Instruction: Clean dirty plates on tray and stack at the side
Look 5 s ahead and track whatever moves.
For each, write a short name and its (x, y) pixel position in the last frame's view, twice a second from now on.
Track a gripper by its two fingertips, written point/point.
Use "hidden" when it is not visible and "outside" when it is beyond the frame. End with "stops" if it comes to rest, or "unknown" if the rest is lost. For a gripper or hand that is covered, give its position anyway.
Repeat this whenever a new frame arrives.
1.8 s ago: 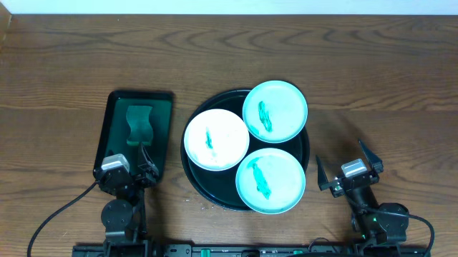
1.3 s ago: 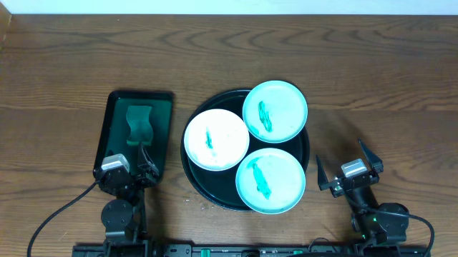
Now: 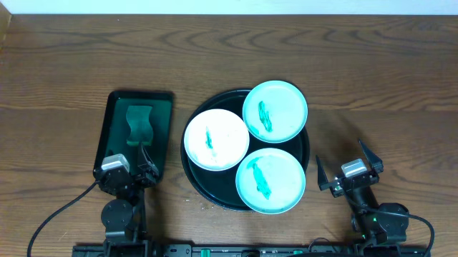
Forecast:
robot's left gripper: (112, 151)/(139, 144) (112, 151)/(139, 144) (112, 151)/(140, 144) (113, 150)/(142, 145) (103, 123)/(134, 119) (120, 116)/(149, 110) (117, 123)/(146, 116) (113, 129)/(141, 121) (115, 130)/(142, 123) (117, 134)/(143, 127) (107, 131)/(133, 122)
robot's right gripper: (317, 155)/(356, 140) (317, 155)/(356, 140) (316, 156)/(354, 140) (312, 150)/(350, 131) (308, 106)/(341, 91) (279, 90)/(306, 82) (242, 129)/(260, 129) (240, 143)/(252, 143) (246, 139)/(248, 139) (245, 140)/(248, 140) (244, 140)/(244, 140)

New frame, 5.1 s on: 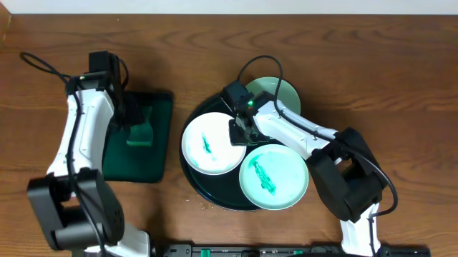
mint green plate: (269, 108) (268, 108) (267, 107) (267, 107) (267, 107) (267, 107) (266, 107) (264, 107) (262, 106) stops
green sponge: (140, 126) (139, 126) (138, 126) (151, 128) (186, 141) (209, 149) (208, 148) (201, 148) (204, 147) (208, 146) (191, 138)
robot's left gripper: (109, 130)/(134, 121) (135, 125)/(144, 124) (140, 126)/(141, 126) (141, 122)/(142, 122) (195, 137)/(197, 137) (211, 145)/(212, 144) (192, 147)/(193, 147) (214, 144)/(215, 144) (194, 146)/(195, 146) (194, 137)/(196, 136) (212, 139)/(213, 139)

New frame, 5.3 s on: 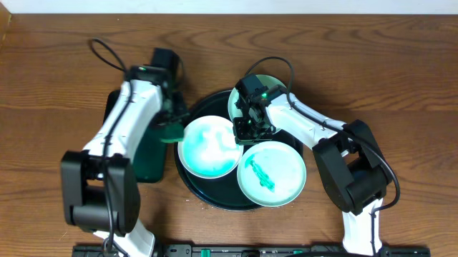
white plate: (210, 147) (209, 133) (213, 120) (220, 106) (228, 91) (328, 97) (339, 120) (337, 124) stops
mint green plate: (271, 173) (271, 173) (271, 173) (271, 173) (271, 173) (271, 173) (271, 173) (271, 173) (271, 173) (260, 173) (232, 161)
green sponge: (170, 126) (145, 121) (135, 119) stops
robot's left gripper: (170, 121)/(171, 121) (129, 112)/(130, 112) stops
robot's right gripper: (240, 143)/(240, 143) (237, 130)/(237, 130) (237, 113)/(237, 113) (241, 105)/(241, 105) (267, 79)/(267, 79) (378, 104)/(378, 104) (369, 133)/(369, 133) (337, 132)/(345, 135) (296, 157)/(306, 156) (298, 166)/(298, 166) (257, 144)/(257, 144)

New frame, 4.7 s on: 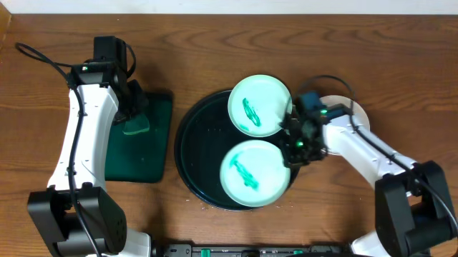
mint green plate: (255, 173) (217, 153) (215, 157) (220, 156) (220, 156) (220, 156) (216, 159) stops
green sponge: (135, 119) (135, 119) (135, 119) (135, 119) (135, 120) (135, 121) (137, 121) (146, 123) (164, 132) (185, 144) (205, 157)
robot's left gripper: (128, 111)/(130, 111) (129, 112)/(130, 111) (129, 112)/(130, 112) (129, 112)/(130, 112) (129, 113)/(130, 112) (129, 114)/(130, 114) (131, 114)/(132, 113) (137, 114)/(139, 113) (177, 133)/(178, 133) (197, 154)/(198, 154) (212, 154)/(213, 154)
robot's right gripper: (284, 163)/(284, 163) (247, 152)/(247, 152) (239, 153)/(252, 152) (238, 151)/(247, 149) (249, 144)/(256, 142) (247, 147)/(253, 145) (246, 151)/(246, 151) stops

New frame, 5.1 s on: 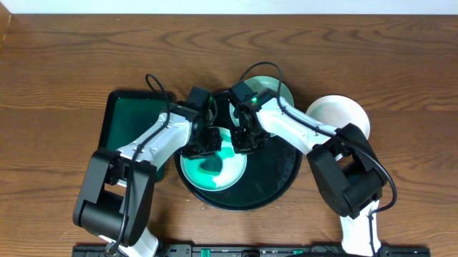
mint green plate: (213, 158) (213, 158) (213, 158) (213, 158) (213, 158) (213, 158) (215, 148) (218, 138) (216, 132) (214, 127) (243, 129)
green sponge: (210, 159) (209, 160) (209, 162) (209, 163) (208, 162) (204, 157) (174, 142) (142, 127) (134, 123) stops
robot's left gripper: (212, 154)/(214, 154) (200, 158)/(202, 158) (204, 159)/(205, 158) (207, 158)/(209, 158) (204, 158)/(206, 158) (204, 155)/(206, 155) (156, 114)/(157, 113) (133, 118)/(134, 117) (122, 116)/(124, 115) stops
robot's right gripper: (243, 153)/(243, 153) (243, 153)/(243, 153) (243, 153)/(243, 153) (244, 152)/(244, 152) (244, 152)/(244, 152) (244, 152)/(244, 152) (243, 153)/(243, 153) (245, 125)/(245, 125) (236, 117)/(236, 117) (236, 120)/(236, 120) (301, 91)/(301, 91)

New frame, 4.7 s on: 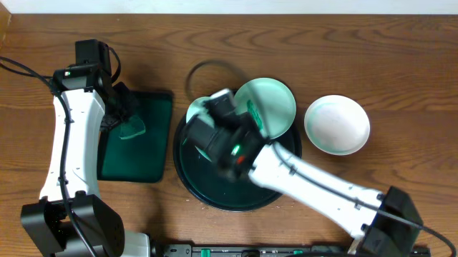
mint green plate: (214, 130) (257, 128) (300, 126) (337, 124) stops
mint green plate: (263, 109) (263, 109) (263, 109) (263, 110) (257, 113) (252, 116) (244, 124) (234, 138) (231, 141) stops
green sponge: (130, 123) (130, 122) (130, 120) (130, 119) (131, 120) (133, 121) (144, 121) (164, 121) (183, 127) (202, 135) (222, 142)
robot's left gripper: (122, 116)/(124, 115) (122, 115)/(124, 114) (122, 112)/(123, 111) (122, 112)/(123, 111) (122, 112)/(124, 111) (122, 113)/(124, 112) (136, 114)/(138, 113) (157, 114)/(159, 114) (184, 120)/(185, 119) (216, 142)/(217, 142) (228, 139)/(230, 139)
robot's right gripper: (241, 119)/(241, 119) (351, 89)/(351, 89) (371, 134)/(372, 134) (339, 101)/(360, 108) (287, 97)/(299, 93) (289, 101)/(289, 101) (267, 119)/(267, 119) (256, 138)/(263, 139) (260, 141)/(260, 141) stops

